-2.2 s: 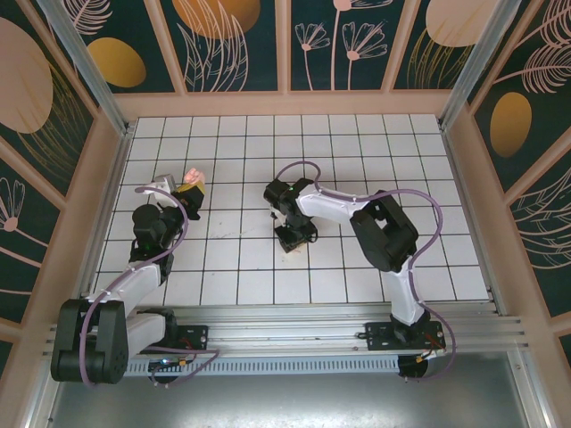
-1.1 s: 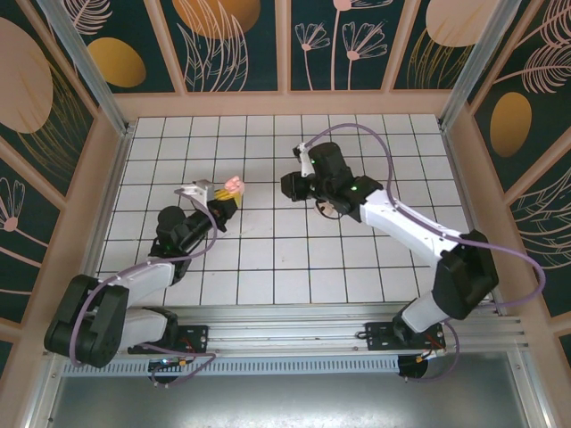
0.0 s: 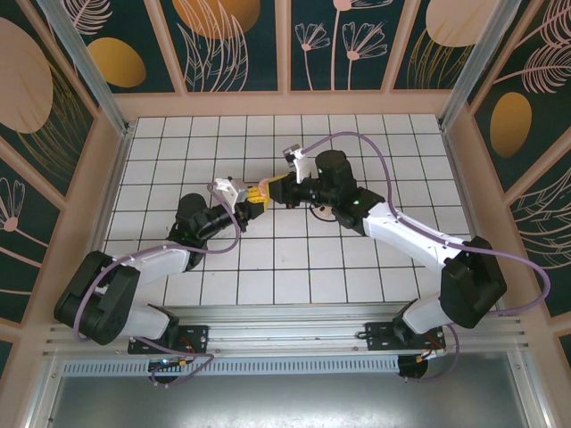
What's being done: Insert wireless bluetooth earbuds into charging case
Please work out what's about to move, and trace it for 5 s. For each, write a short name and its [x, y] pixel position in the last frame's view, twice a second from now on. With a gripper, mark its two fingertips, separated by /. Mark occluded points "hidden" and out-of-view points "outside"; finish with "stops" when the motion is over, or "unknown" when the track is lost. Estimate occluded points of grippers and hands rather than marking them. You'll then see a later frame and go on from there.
robot's right gripper: [264, 185]/[267, 182] [265, 185]/[268, 183] [266, 186]/[271, 182] [266, 188]/[274, 182] [278, 193]/[281, 190] [273, 192]/[276, 191] [271, 193]/[273, 191] [270, 192]/[272, 190] [276, 187]/[279, 184] [274, 187]/[276, 185] [272, 188]/[273, 186]

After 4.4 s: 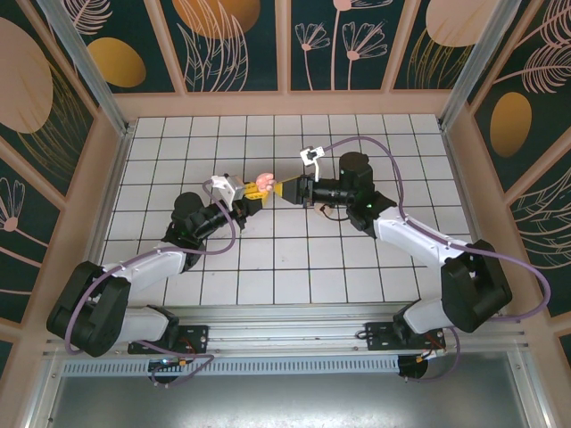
pink earbud charging case: [265, 183] [264, 183] [264, 183] [265, 183] [266, 184] [270, 190] [272, 195] [279, 184] [285, 201] [284, 211] [282, 211]
robot's left gripper: [265, 187]/[267, 190] [265, 187]/[267, 190] [265, 187]/[267, 190] [265, 187]/[267, 191] [265, 188]/[268, 191] [272, 197]/[273, 200] [273, 196]/[274, 200] [277, 184]/[279, 187] [284, 203]/[287, 203] [279, 211]/[287, 211] [235, 184]/[263, 187]
robot's right gripper: [274, 187]/[277, 185] [272, 187]/[274, 185] [270, 187]/[271, 186] [266, 188]/[267, 187] [262, 187]/[264, 184] [276, 178]/[281, 171] [270, 188]/[273, 182] [298, 178]/[305, 175] [318, 188]/[328, 188] [320, 195]/[330, 196] [353, 182]/[380, 185]

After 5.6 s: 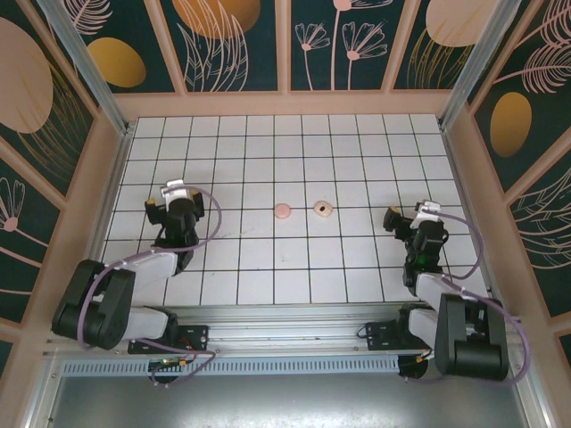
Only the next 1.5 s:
robot's left gripper: [156, 198]/[188, 191] [141, 203]/[173, 192] stops
robot's right gripper: [394, 207]/[425, 212] [388, 194]/[419, 194] [385, 196]/[417, 196] [379, 196]/[409, 195]

